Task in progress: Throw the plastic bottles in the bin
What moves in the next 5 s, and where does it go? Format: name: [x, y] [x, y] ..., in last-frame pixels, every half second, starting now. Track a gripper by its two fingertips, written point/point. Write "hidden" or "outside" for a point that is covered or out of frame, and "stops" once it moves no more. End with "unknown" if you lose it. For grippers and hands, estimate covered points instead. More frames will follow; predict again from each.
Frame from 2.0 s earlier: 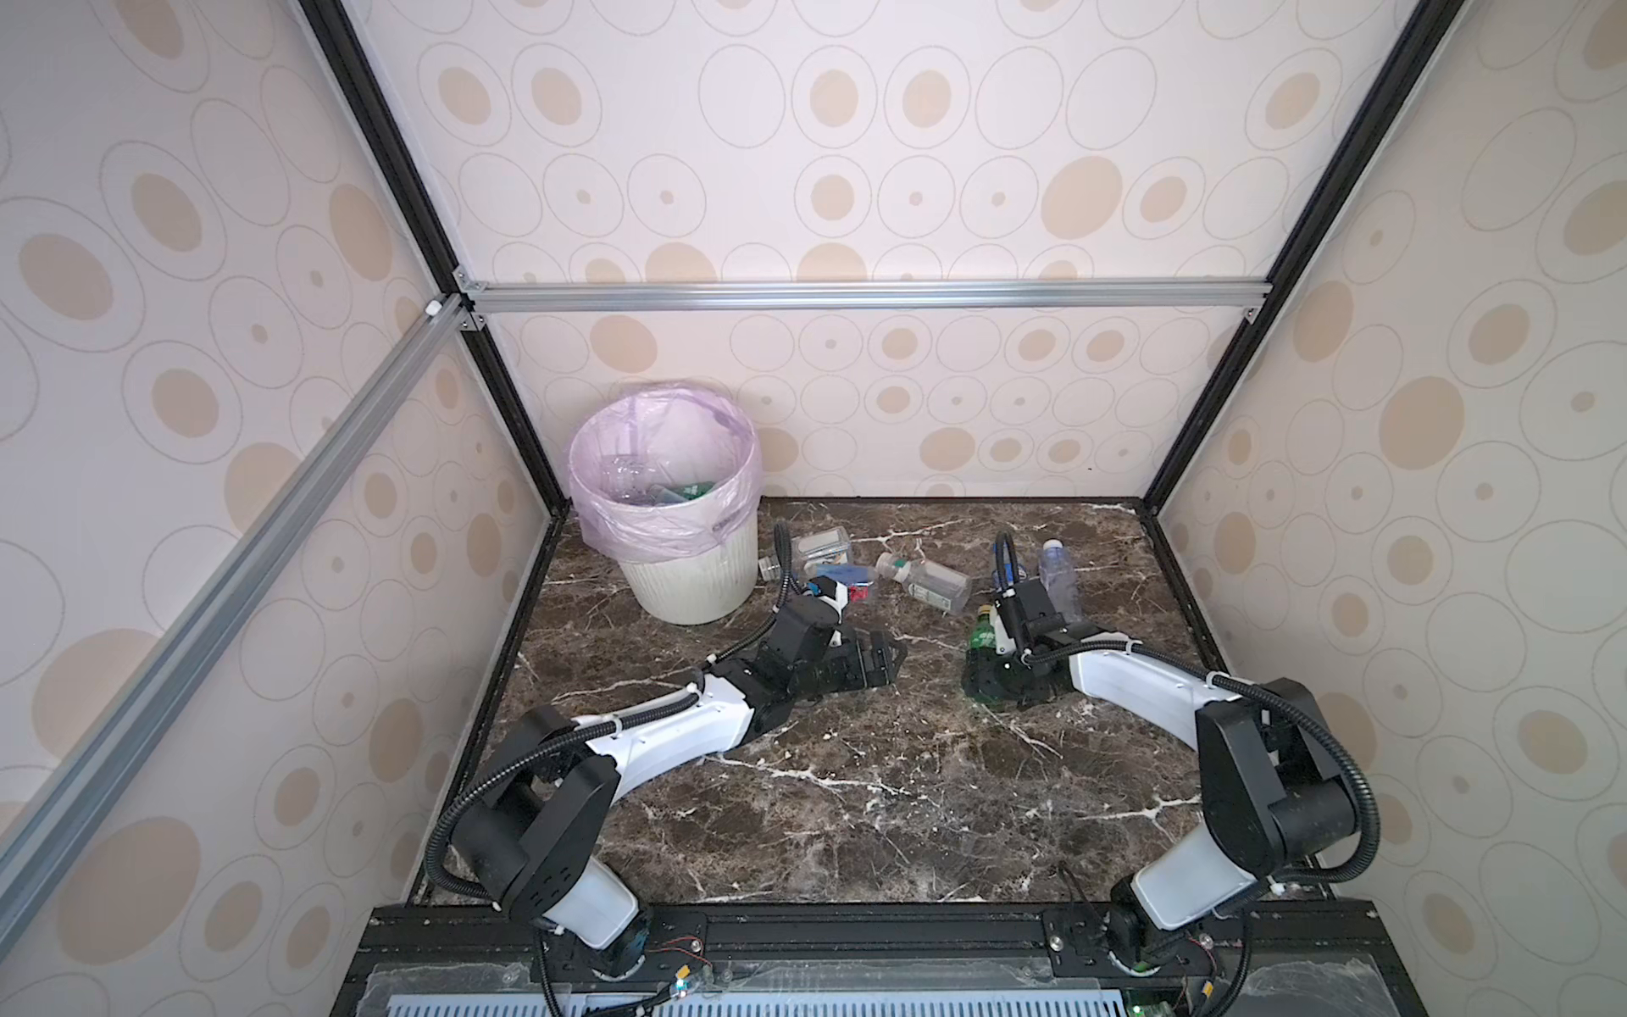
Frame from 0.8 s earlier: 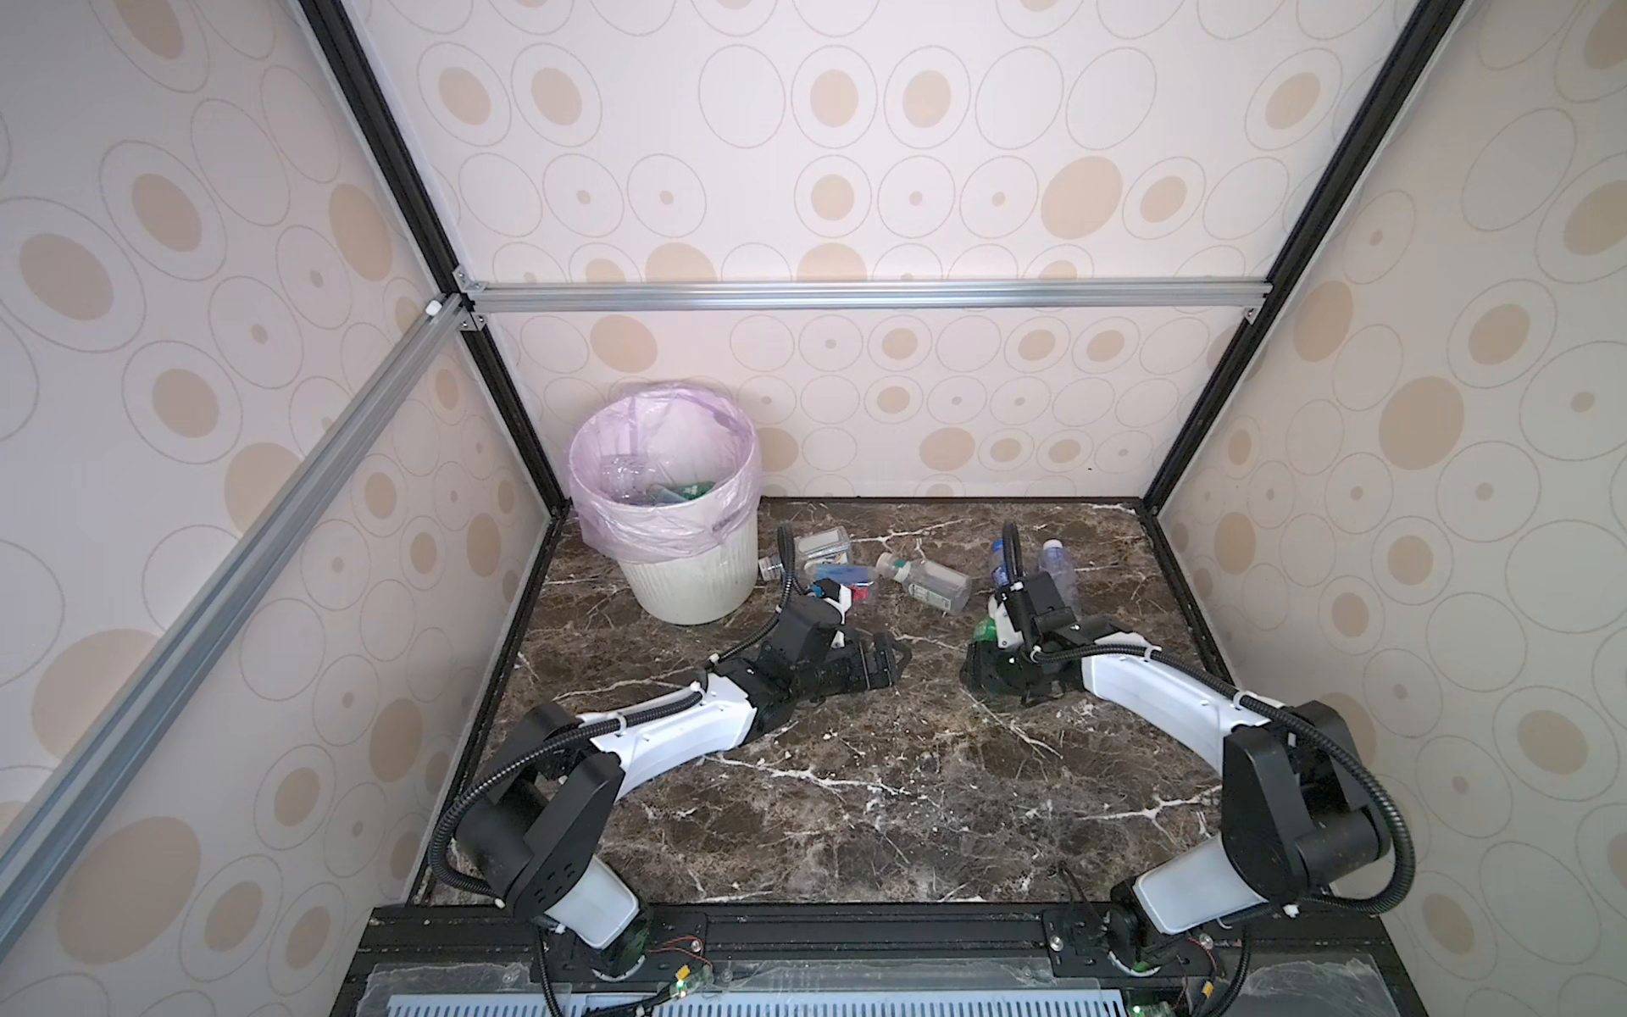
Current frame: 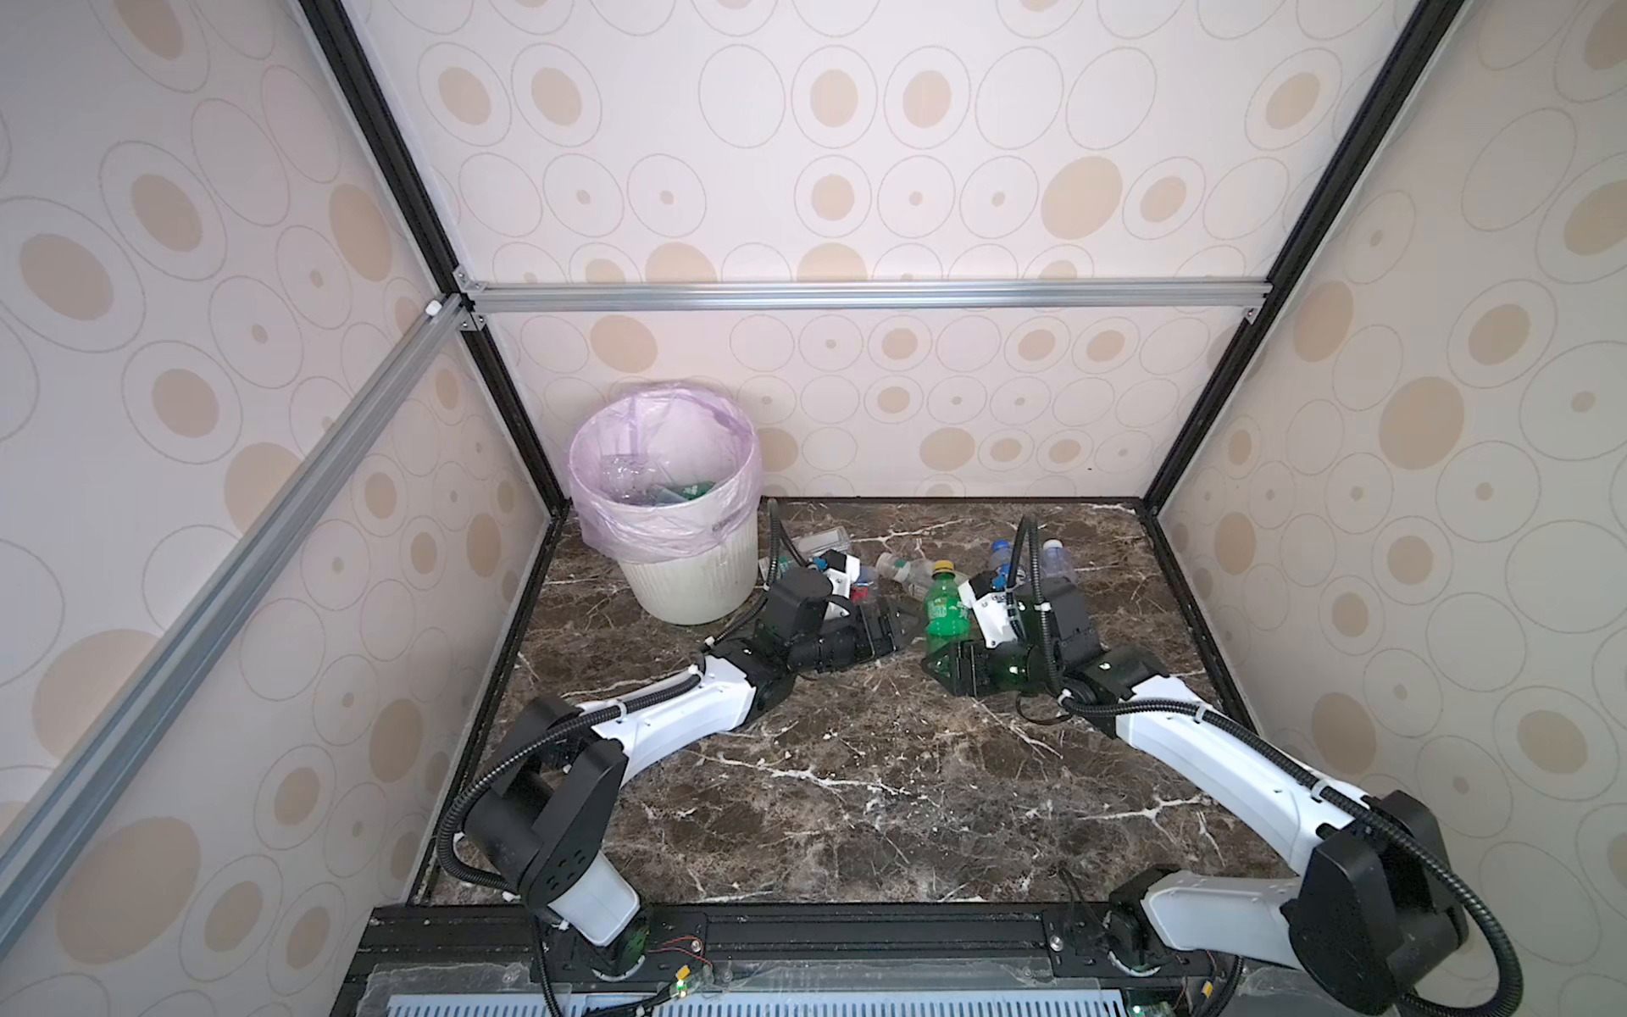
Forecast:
green bottle with yellow cap: [946, 623] [930, 623] [920, 625] [896, 615] [855, 583] [793, 501] [711, 392] [655, 353] [681, 462] stops
left gripper: [918, 615]/[915, 638] [928, 605]/[925, 628] [928, 610]/[921, 628] [909, 601]/[899, 617] [868, 571]/[858, 588] [815, 495]/[805, 516] [740, 390]/[733, 427] [688, 342]/[672, 370] [716, 384]/[686, 390] [726, 379]/[702, 389] [796, 444]/[781, 463]
right gripper: [923, 666]/[948, 653] [905, 671]/[933, 659] [898, 674]/[926, 661] [895, 673]/[916, 657] [900, 657]/[904, 640] [877, 611]/[874, 593] [825, 578]/[819, 557] [797, 575]/[790, 554] [793, 587]/[786, 564] [809, 587]/[802, 564] [889, 585]/[885, 559]

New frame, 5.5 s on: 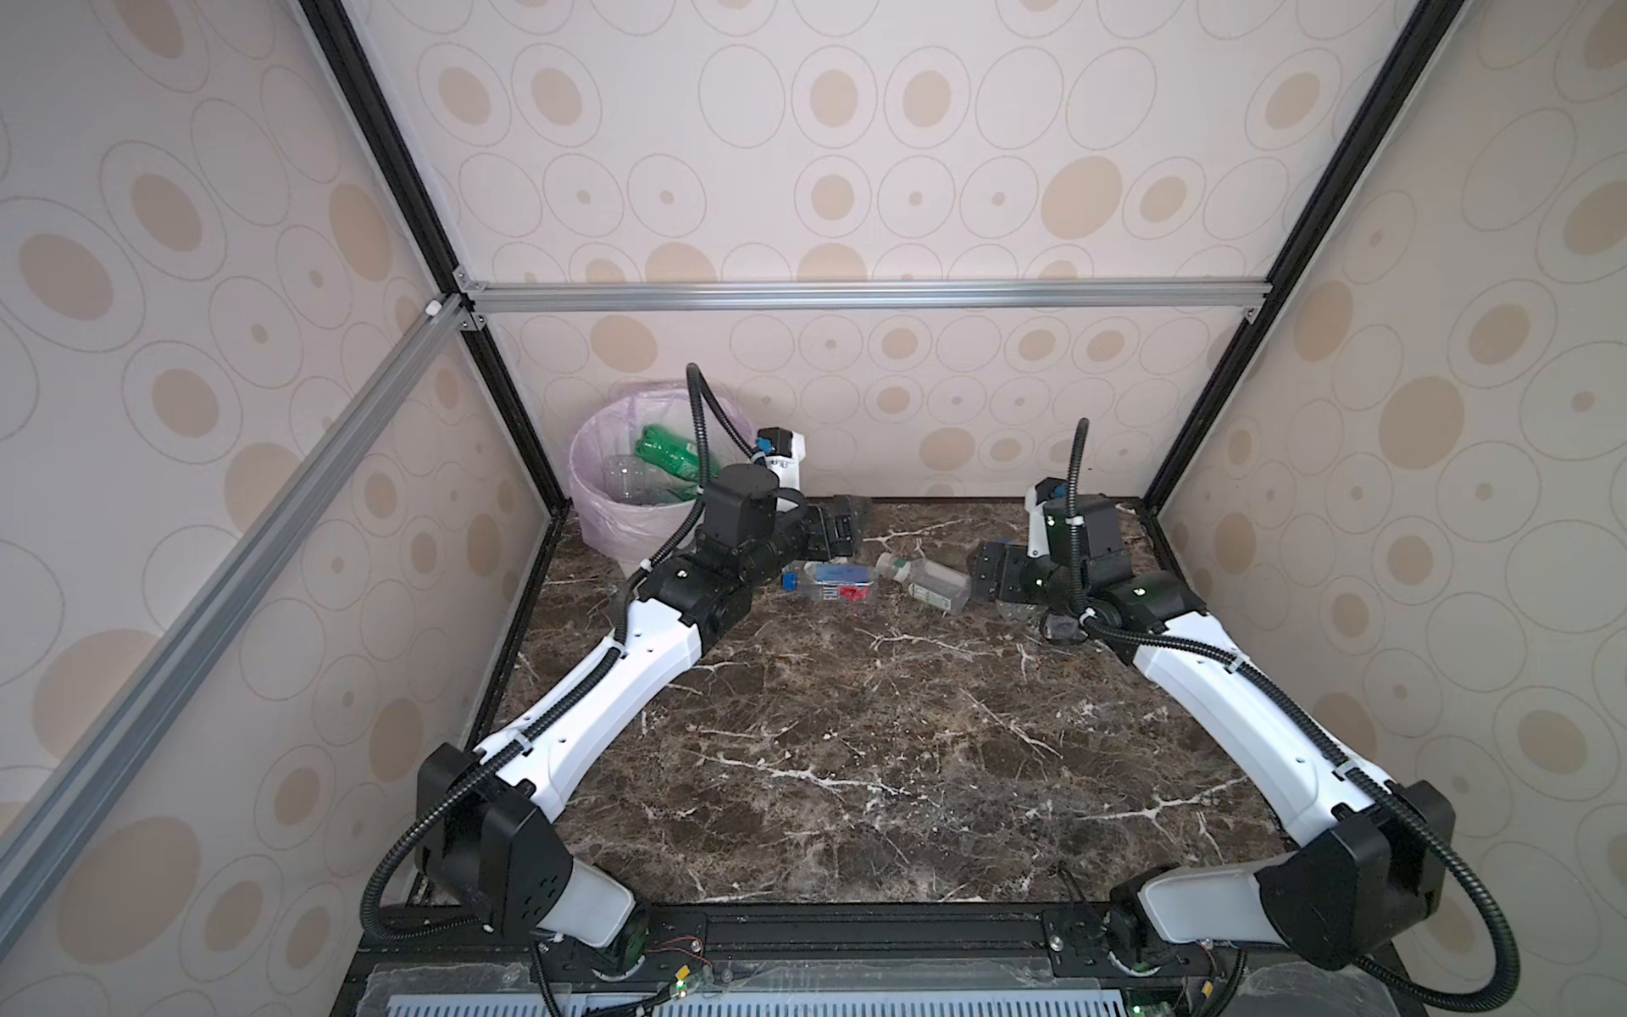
clear bottle with white cap: [1060, 587] [1060, 587] [1060, 587] [1062, 591] [1065, 596] [1067, 602] [1069, 610] [1011, 605] [964, 603] [936, 609] [922, 608]
left gripper: [867, 508]/[859, 536] [926, 555]/[921, 581] [961, 583]/[951, 606] [969, 585]/[959, 607] [972, 583]/[963, 604] [976, 580]/[968, 601] [972, 575]/[965, 595] [949, 575]/[940, 595] [938, 575]/[925, 592] stops
right gripper: [969, 582]/[969, 554] [1026, 595]/[1032, 567] [1045, 606]/[1057, 580] [1049, 612]/[1064, 588] [1050, 617]/[1069, 596] [1052, 622]/[1074, 604] [1052, 634]/[1077, 616] [1000, 641]/[1024, 628] [956, 648]/[981, 638] [932, 652]/[958, 642] [917, 653]/[942, 641]

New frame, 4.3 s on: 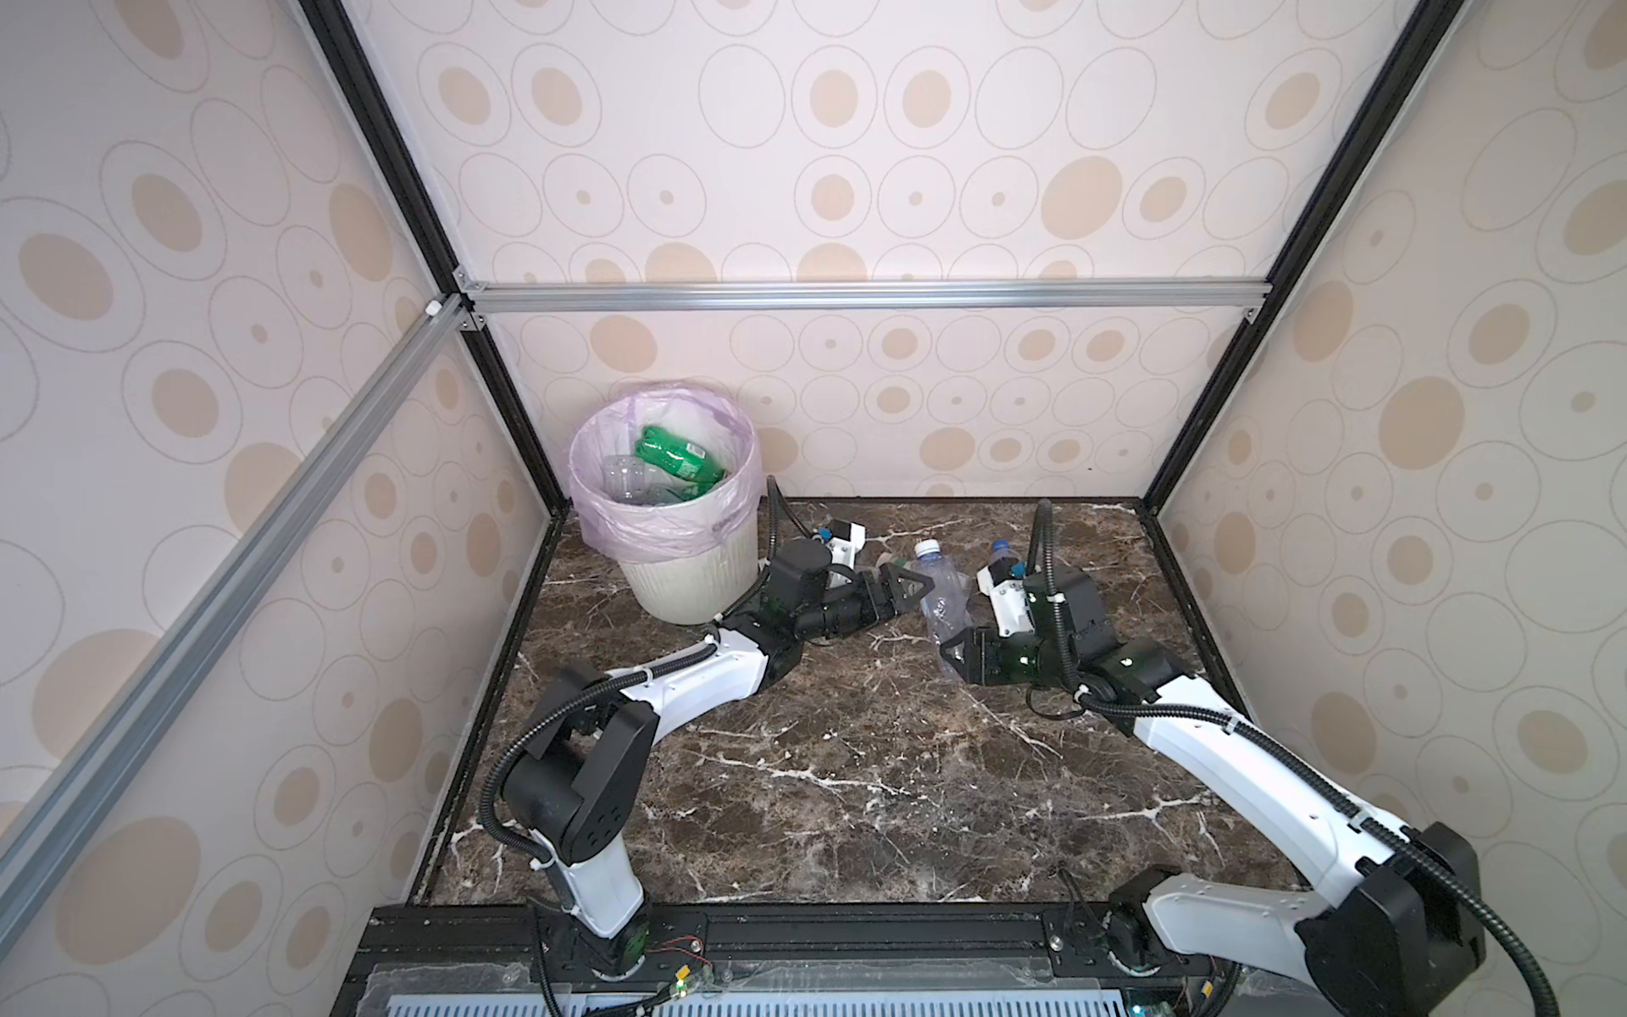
clear bottle with white cap: [943, 608] [925, 610] [918, 605] [910, 600] [890, 585] [816, 484] [742, 384] [685, 367] [674, 479] stops
left gripper: [933, 580]/[920, 597] [930, 572]/[918, 590] [930, 575]/[915, 590] [920, 575]/[908, 590] [902, 552]/[887, 570] [831, 451]/[813, 470] [760, 351]/[740, 371] [706, 322]/[684, 345] [716, 368]/[688, 380] [733, 368]/[710, 374] [803, 426]/[787, 441]
right gripper: [941, 651]/[966, 641] [920, 653]/[946, 643] [913, 653]/[936, 638] [905, 653]/[925, 636] [908, 641]/[908, 623] [885, 567]/[881, 547] [862, 493]/[854, 470] [828, 499]/[818, 476] [824, 521]/[815, 501] [837, 532]/[828, 511] [891, 549]/[885, 526]

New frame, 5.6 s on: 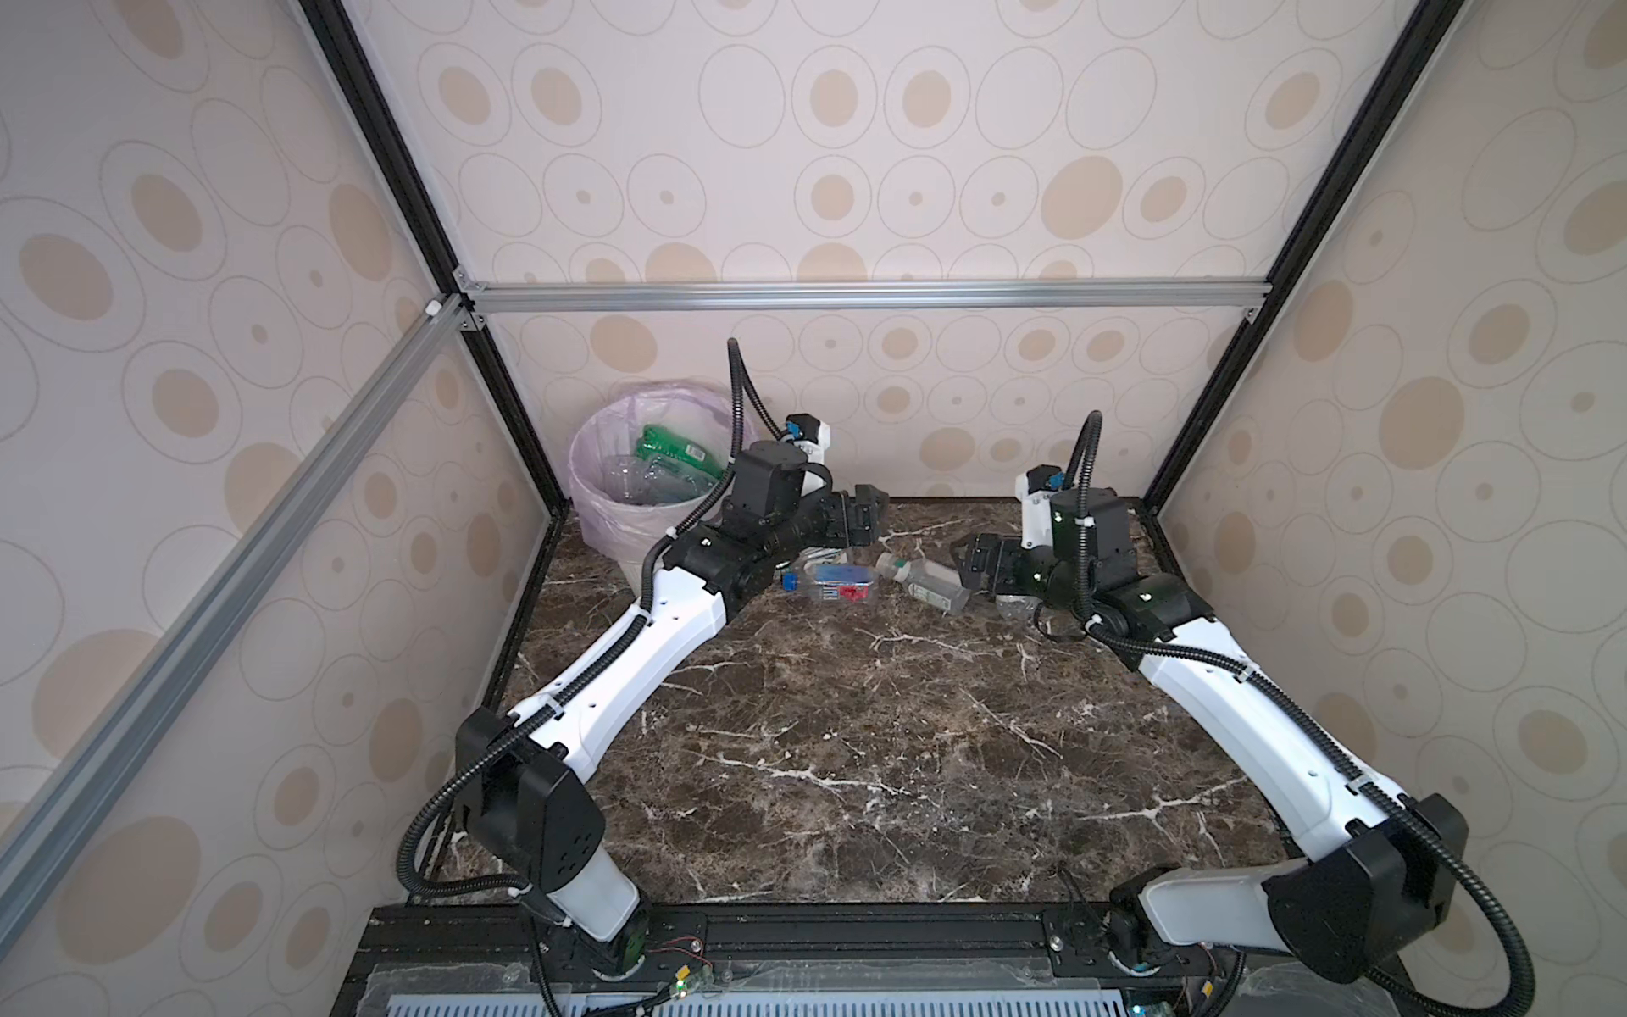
Pepsi bottle with blue cap: [1009, 580] [1009, 580] [1009, 580] [1009, 580] [1007, 580] [1009, 602] [1002, 627] [999, 625] [970, 604] [943, 596] [931, 597]
left gripper: [887, 496]/[880, 521] [918, 547]/[910, 570] [934, 569]/[924, 590] [941, 582]/[930, 603] [943, 582]/[932, 601] [939, 586]/[929, 604] [933, 597]/[922, 614] [936, 595]/[925, 613] [946, 577]/[933, 593] [943, 566]/[926, 582] [935, 564]/[917, 580]
right gripper: [956, 570]/[953, 544] [1004, 587]/[1009, 559] [996, 589]/[1005, 561] [994, 590]/[1004, 564] [992, 596]/[1016, 578] [999, 616]/[1025, 601] [994, 645]/[1018, 630] [986, 648]/[1012, 633] [959, 632]/[985, 620] [934, 627]/[960, 617] [922, 628]/[946, 615]

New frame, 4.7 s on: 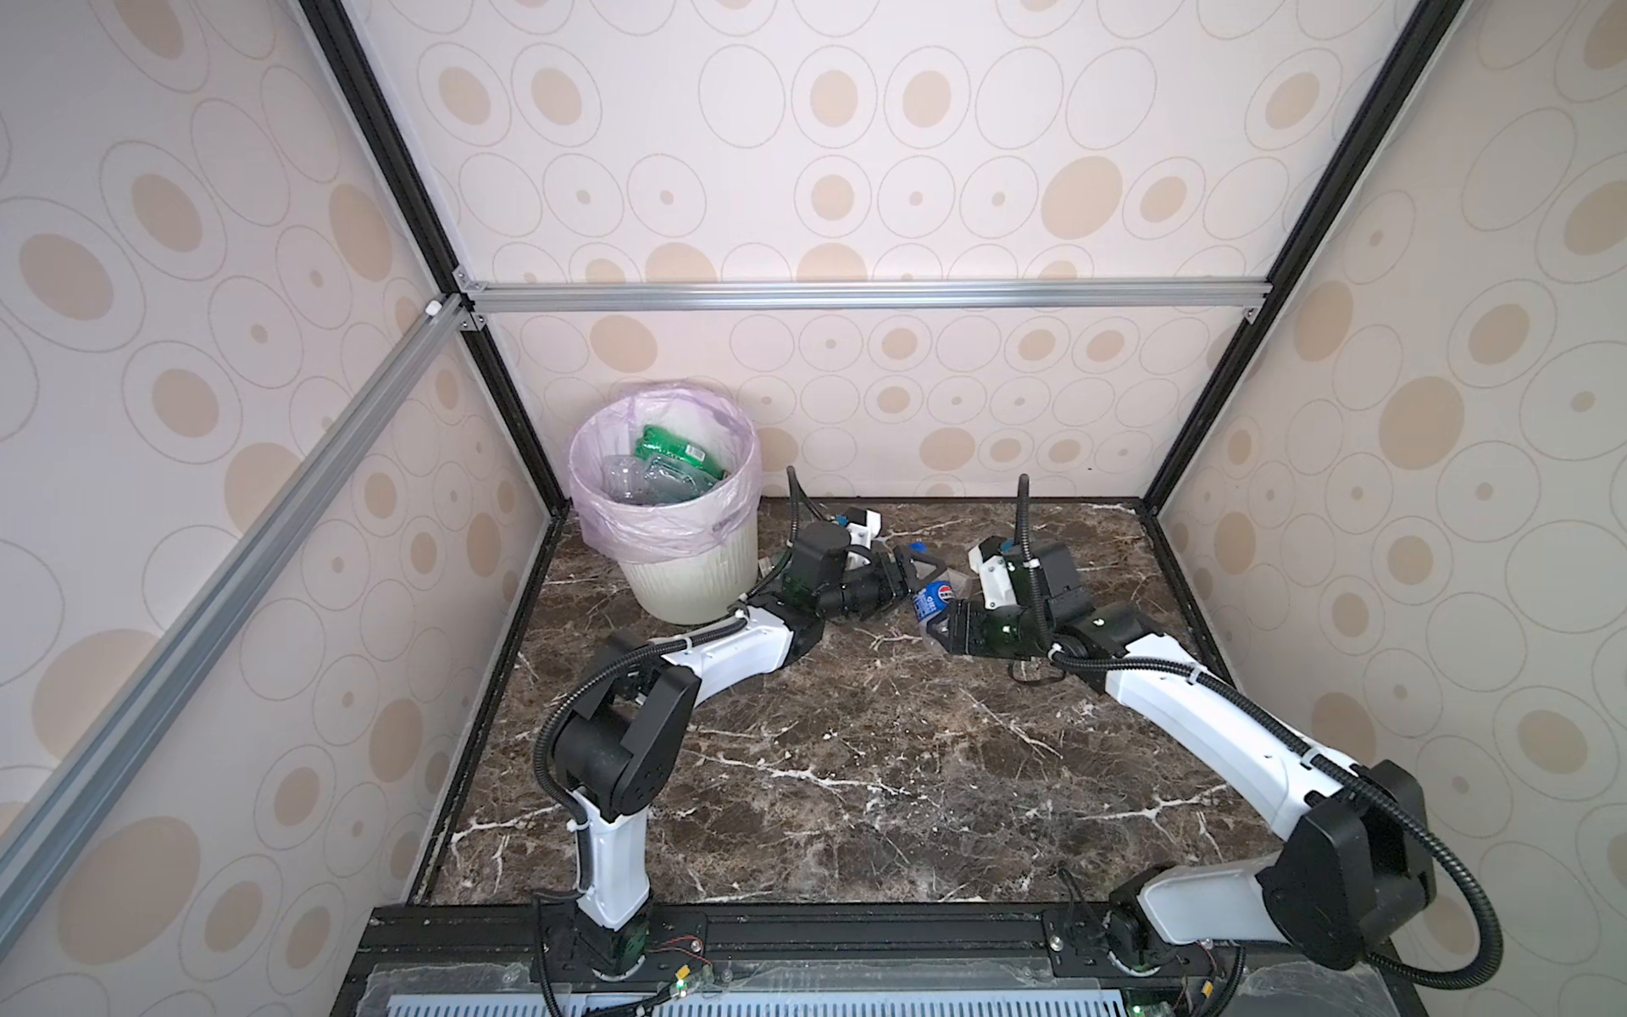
Pepsi bottle with blue cap: [933, 597] [930, 597] [910, 595] [869, 572] [819, 502] [742, 430] [684, 409] [682, 463] [691, 475] [691, 475] hidden
left gripper: [938, 564]/[920, 580] [933, 564]/[915, 580] [915, 567]/[895, 580] [875, 539]/[854, 552] [822, 465]/[801, 478] [742, 391]/[720, 405] [682, 346]/[652, 355] [675, 357]/[638, 355] [703, 363]/[666, 364] [789, 422]/[756, 420] [860, 511]/[839, 514]
right gripper: [925, 628]/[951, 618] [920, 628]/[943, 613] [915, 628]/[928, 608] [915, 618]/[918, 600] [864, 578]/[858, 560] [808, 552]/[798, 530] [800, 541]/[792, 520] [796, 553]/[788, 532] [798, 565]/[789, 545] [842, 567]/[837, 546] [921, 565]/[919, 543]

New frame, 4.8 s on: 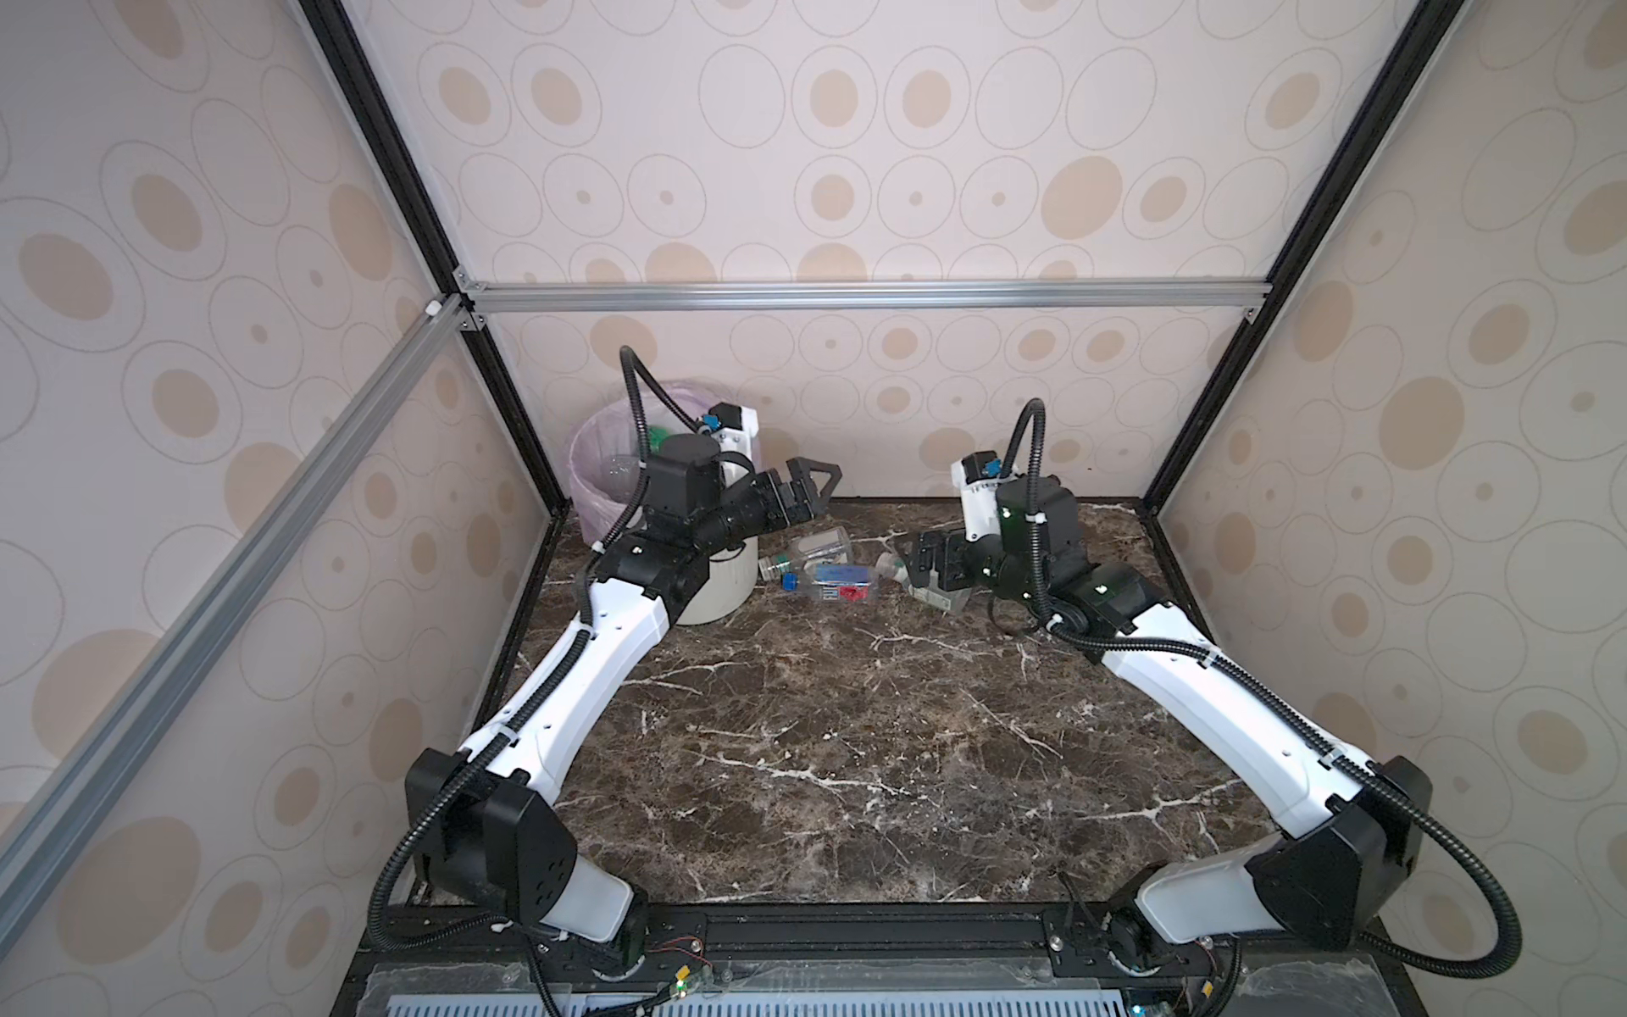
square clear bottle with green neck ring: [928, 582] [928, 582] [928, 582] [928, 582] [926, 581] [925, 580] [924, 580] [925, 578] [931, 587] [937, 610] [916, 615]
left gripper: [839, 468]/[811, 463] [892, 575]/[882, 590] [905, 590]/[892, 608] [902, 600]/[892, 618] stops
right gripper: [897, 564]/[895, 542] [956, 567]/[956, 544] [935, 573]/[941, 547] [922, 568]/[930, 542] [919, 586]/[929, 559] [917, 592]/[927, 564] [910, 592]/[922, 564] [914, 597]/[932, 577] [921, 610]/[942, 592] [927, 637]/[949, 621] [909, 646]/[933, 632]

